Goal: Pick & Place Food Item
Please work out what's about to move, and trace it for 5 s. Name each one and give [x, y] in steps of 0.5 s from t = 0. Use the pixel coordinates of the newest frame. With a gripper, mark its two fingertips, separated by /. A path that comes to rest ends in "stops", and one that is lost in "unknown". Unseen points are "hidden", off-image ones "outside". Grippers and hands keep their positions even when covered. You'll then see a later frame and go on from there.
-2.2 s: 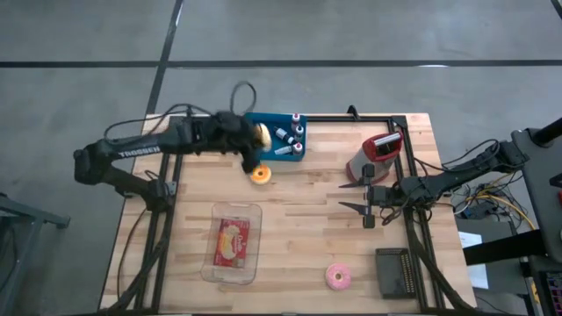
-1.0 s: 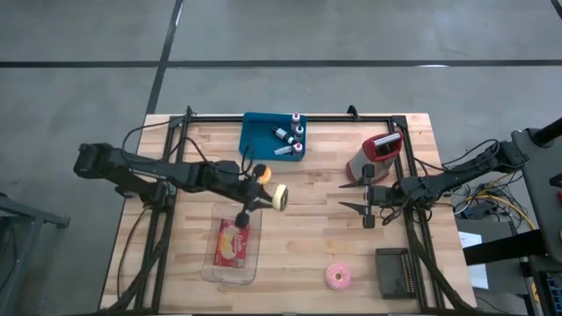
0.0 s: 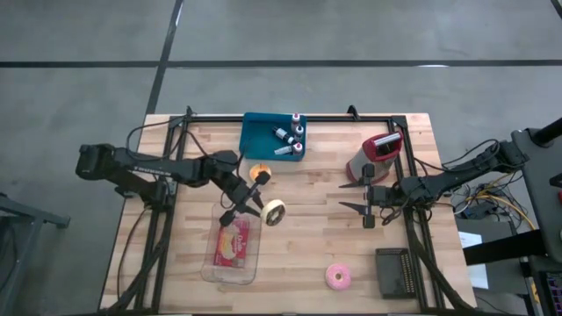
robot's right gripper: [338, 202]/[338, 188] [338, 202]/[338, 188] [341, 212]/[338, 199] [320, 218]/[318, 203] [294, 208]/[295, 193] [292, 199]/[290, 186] [285, 207]/[281, 193] [285, 222]/[278, 210] [284, 221]/[277, 209] [282, 218]/[278, 212] [281, 216]/[279, 213]

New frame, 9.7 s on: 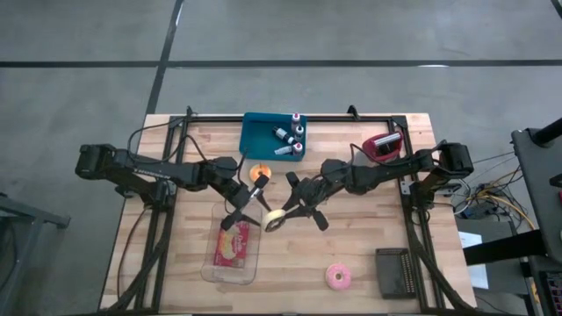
chocolate donut: [273, 220] [273, 220] [273, 219] [274, 221] [281, 225] [299, 232] [313, 234] hidden hidden hidden hidden
robot's left gripper: [273, 215]/[263, 227] [275, 212]/[262, 229] [276, 211]/[261, 230] [276, 211]/[261, 230] [273, 206]/[259, 225] [267, 192]/[255, 213] [262, 184]/[251, 206] stops
robot's right gripper: [282, 217]/[280, 214] [282, 217]/[280, 214] [282, 217]/[279, 214] [281, 217]/[280, 215] [288, 223]/[286, 222] [304, 228]/[303, 227] [317, 229]/[317, 228] [327, 220]/[327, 219] [354, 241]/[355, 240] [380, 247]/[382, 246] [381, 259]/[383, 258]

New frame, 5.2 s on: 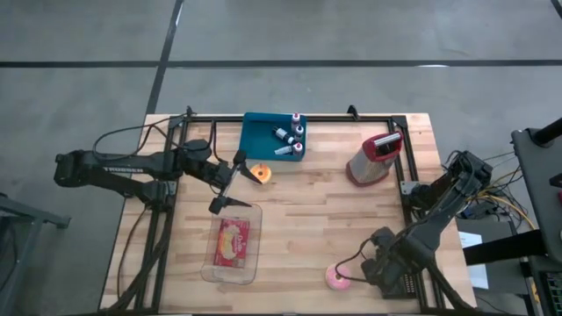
robot's right gripper: [390, 267]/[392, 266] [397, 272]/[399, 271] [401, 285]/[402, 283] [401, 289]/[401, 287] [400, 293]/[400, 290] [399, 294]/[399, 291] [399, 296]/[399, 288] [399, 298]/[400, 286] [399, 299]/[399, 285] [397, 289]/[400, 276] [374, 268]/[381, 257]

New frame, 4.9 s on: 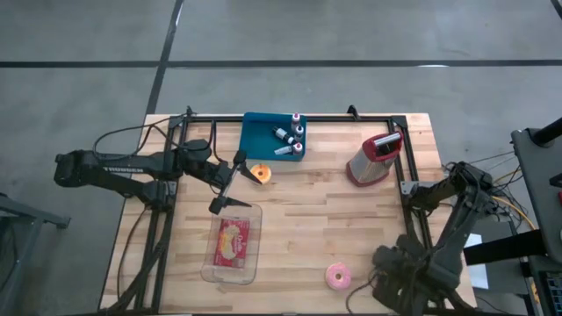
robot's right gripper: [378, 274]/[383, 262] [360, 250]/[369, 241] [345, 227]/[349, 215] [328, 200]/[331, 190] [304, 188]/[304, 178] [286, 184]/[285, 173] [274, 180]/[273, 170] [271, 183]/[269, 174] [272, 180]/[267, 173] stops

